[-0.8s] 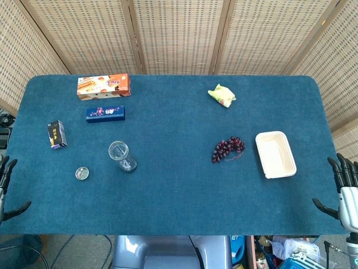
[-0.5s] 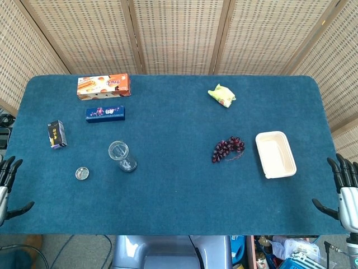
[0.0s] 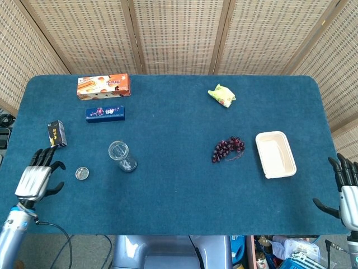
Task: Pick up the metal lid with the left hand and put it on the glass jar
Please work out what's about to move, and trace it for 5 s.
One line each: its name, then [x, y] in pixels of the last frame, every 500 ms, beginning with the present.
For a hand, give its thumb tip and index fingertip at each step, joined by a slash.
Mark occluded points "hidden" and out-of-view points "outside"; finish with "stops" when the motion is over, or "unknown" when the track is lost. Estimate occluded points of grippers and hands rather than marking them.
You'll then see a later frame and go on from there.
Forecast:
round metal lid: [82, 173] [82, 173] [82, 173] [82, 173] [82, 173] [81, 172] [82, 163] [94, 150] [116, 143] [122, 146] [118, 149]
left robot hand: [63, 183]/[65, 168] [73, 178]/[74, 170] [77, 176]/[78, 170] [79, 175]/[80, 170] [79, 175]/[81, 171] [78, 174]/[79, 170] [79, 164]/[81, 160] [92, 150]/[93, 146] [113, 142]/[115, 138] [119, 145]/[121, 142] [117, 148]/[119, 144]
right robot hand: [314, 199]/[329, 158] [315, 198]/[332, 157] [317, 197]/[334, 156] [317, 197]/[335, 156] [317, 197]/[335, 155] [317, 197]/[335, 156] [317, 197]/[335, 156] [318, 197]/[336, 156] [319, 196]/[337, 155] stops

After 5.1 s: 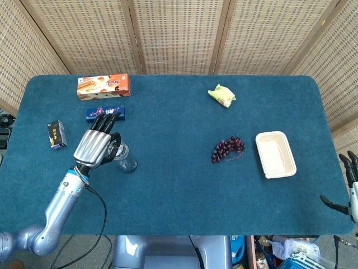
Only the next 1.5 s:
left robot hand: [116, 149]/[118, 145] [115, 147]/[123, 125] [114, 151]/[119, 114] [60, 169]/[51, 130]

